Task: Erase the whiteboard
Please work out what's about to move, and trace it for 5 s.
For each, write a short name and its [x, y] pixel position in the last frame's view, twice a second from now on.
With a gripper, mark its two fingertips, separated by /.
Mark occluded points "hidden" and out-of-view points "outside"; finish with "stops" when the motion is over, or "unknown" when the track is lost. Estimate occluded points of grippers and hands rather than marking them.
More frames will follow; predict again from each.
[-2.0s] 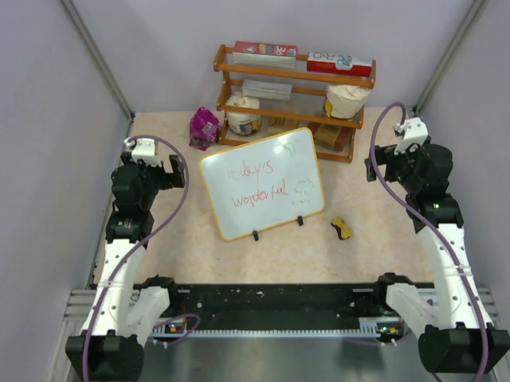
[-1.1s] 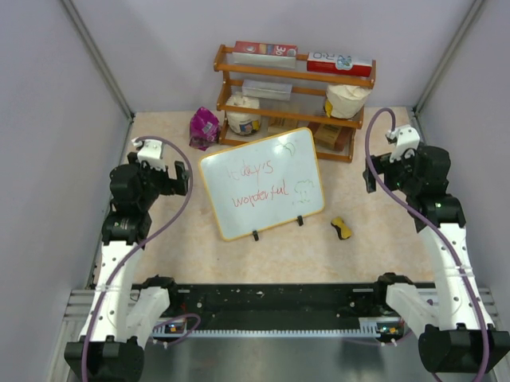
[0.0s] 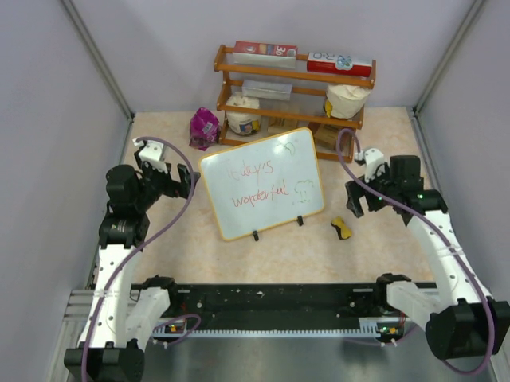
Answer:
yellow and black eraser: [341, 228] [341, 228] [341, 228] [341, 228] [341, 221] [340, 200] [338, 196] [336, 190] [334, 185] [314, 175] [279, 166]
robot's left gripper: [172, 164]/[199, 173] [171, 161]/[198, 170] [171, 160]/[198, 169] [171, 161]/[199, 170] [173, 161]/[199, 170] [181, 153]/[203, 164] [193, 150]/[209, 160] [205, 156]/[212, 163] [209, 163]/[211, 165] [212, 168]/[212, 169] [213, 170]/[213, 171]
robot's right gripper: [347, 205]/[370, 191] [334, 224]/[349, 212] [334, 229]/[347, 219] [338, 230]/[346, 224] [341, 224]/[344, 221] [340, 201]/[344, 198] [338, 199]/[341, 196] [336, 190]/[340, 188] [335, 188]/[339, 185] [321, 178]/[325, 175] [278, 168]/[281, 165]

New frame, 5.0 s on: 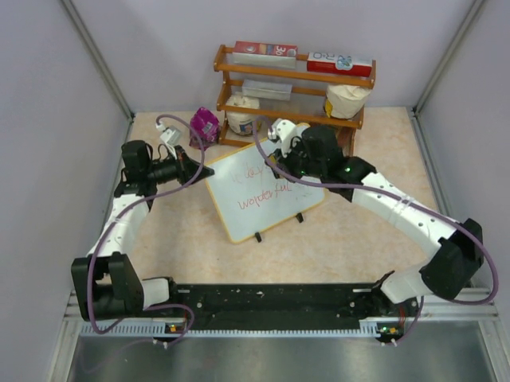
yellow and black eraser: [277, 166] [241, 170] [229, 172] [225, 174] [228, 171] [242, 163] [230, 177] [232, 181] [251, 170] [253, 169] [239, 178]
robot's right gripper: [275, 168]/[278, 164] [242, 173]/[245, 169] [231, 173]/[234, 169] [227, 173]/[230, 169] [234, 169]/[237, 165] [249, 161]/[252, 157] [235, 178]/[238, 174] [232, 183]/[235, 179] [254, 173]/[257, 170] [270, 162]/[273, 159] [249, 177]/[252, 173]

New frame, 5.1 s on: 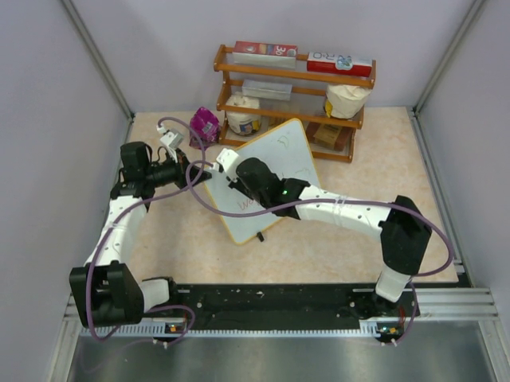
yellow and black eraser: [235, 181] [257, 160] [283, 134] [281, 136] [274, 145] [272, 152] [276, 155] [279, 158] stops
robot's left gripper: [210, 174]/[211, 175] [209, 174]/[210, 175] [209, 175]/[210, 176] [209, 173]/[210, 174] [209, 171]/[210, 173] [205, 161]/[210, 168] [203, 140]/[211, 153] [206, 145]/[214, 159] [221, 154]/[227, 165] [226, 159]/[227, 161] [228, 160]/[228, 161]
robot's right gripper: [244, 179]/[247, 175] [257, 165]/[260, 161] [291, 137]/[294, 134] [289, 139]/[293, 136] [274, 150]/[278, 147] [275, 160]/[279, 157] [279, 161]/[283, 157] [282, 163]/[286, 159] [284, 164]/[287, 161] stops

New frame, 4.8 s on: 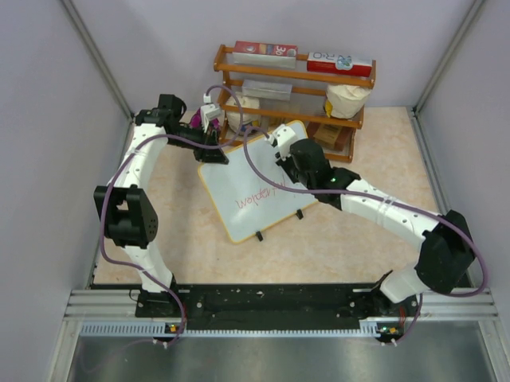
yellow and black eraser: [284, 159] [280, 160] [258, 179] [250, 185] [288, 168] [285, 173] [249, 197] [231, 210] [248, 201] [288, 180] [286, 184]
robot's right gripper: [288, 163]/[292, 160] [280, 164]/[284, 161] [260, 178]/[263, 175] [252, 185]/[255, 181] [290, 170]/[294, 167] [287, 174]/[291, 171] [250, 197]/[253, 193] [231, 208]/[234, 204] [246, 201]/[249, 197] [292, 179]/[296, 177] [291, 182]/[295, 179]

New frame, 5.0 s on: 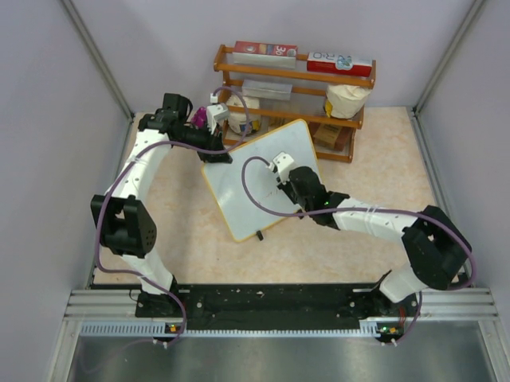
yellow and black eraser: [285, 184] [254, 204] [251, 203] [286, 178] [287, 184] [263, 202] [256, 209] [294, 187] [311, 175] [299, 182] [284, 192]
robot's right gripper: [289, 184]/[292, 182] [257, 201]/[260, 197] [256, 200]/[259, 196] [290, 178]/[294, 175] [287, 184]/[291, 181] [255, 206]/[258, 202] [255, 204]/[258, 200] [300, 184]/[304, 181] [314, 175]/[318, 173] [301, 181]/[305, 178] [276, 194]/[279, 191]

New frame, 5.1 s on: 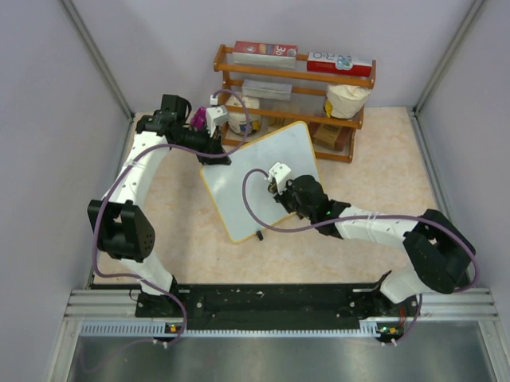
yellow and black eraser: [280, 194] [307, 175] [319, 173] [317, 176] [289, 194] [302, 190] [312, 190] [313, 193] [302, 198] [307, 192] [315, 182]
robot's right gripper: [278, 193]/[281, 189] [304, 175]/[308, 173] [316, 172]/[320, 170] [311, 177]/[315, 175] [285, 194]/[289, 192] [299, 190]/[303, 189] [314, 191]/[318, 190] [313, 194]/[317, 193] [299, 199]/[303, 197] [306, 188]/[310, 187] [316, 179]/[320, 178]

